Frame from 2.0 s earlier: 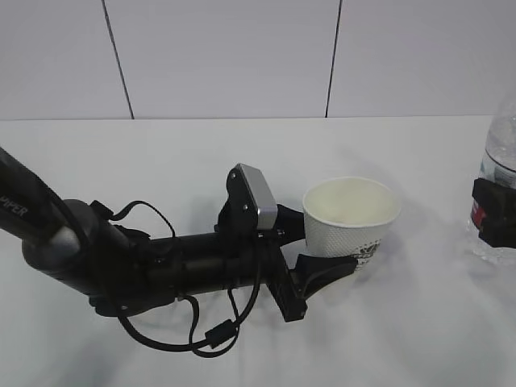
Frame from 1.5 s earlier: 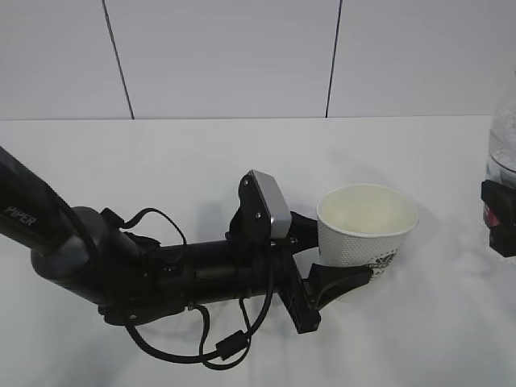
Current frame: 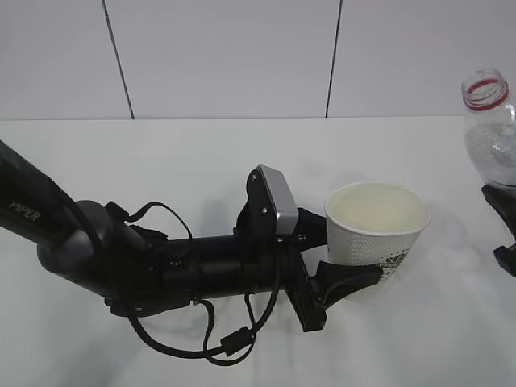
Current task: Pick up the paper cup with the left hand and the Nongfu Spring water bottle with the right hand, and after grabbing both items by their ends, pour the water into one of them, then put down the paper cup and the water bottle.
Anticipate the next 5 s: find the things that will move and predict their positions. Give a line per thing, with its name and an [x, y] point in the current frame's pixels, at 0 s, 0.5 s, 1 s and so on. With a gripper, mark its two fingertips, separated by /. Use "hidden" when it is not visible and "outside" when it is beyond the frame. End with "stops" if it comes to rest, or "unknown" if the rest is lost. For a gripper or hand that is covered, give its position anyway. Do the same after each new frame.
white paper cup: [374, 235] [388, 243] [384, 235] stops
clear plastic water bottle: [497, 149] [492, 147] [488, 150] [485, 152] [485, 148] [484, 146] [482, 148] [477, 153] [474, 158] [471, 161] [471, 163]
robot's left gripper: [355, 237]/[375, 271] [369, 248]/[390, 285] [363, 237]/[387, 271] stops
robot's right gripper: [491, 191]/outside [493, 192]/outside [493, 194]/outside [494, 194]/outside [494, 194]/outside [499, 177]/outside [509, 176]/outside stops

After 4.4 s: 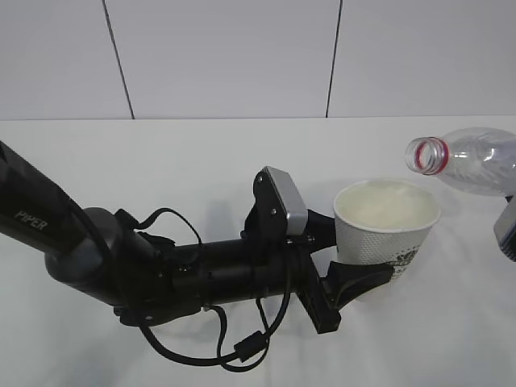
white paper cup: [384, 234] [384, 235] [387, 239] [389, 242] stops
clear plastic water bottle: [472, 160] [471, 163] [470, 165] [469, 168] [468, 170] [468, 172] stops
robot's left gripper: [363, 236]/[386, 270] [363, 237]/[386, 270] [365, 240]/[388, 275] [367, 244]/[389, 279] stops

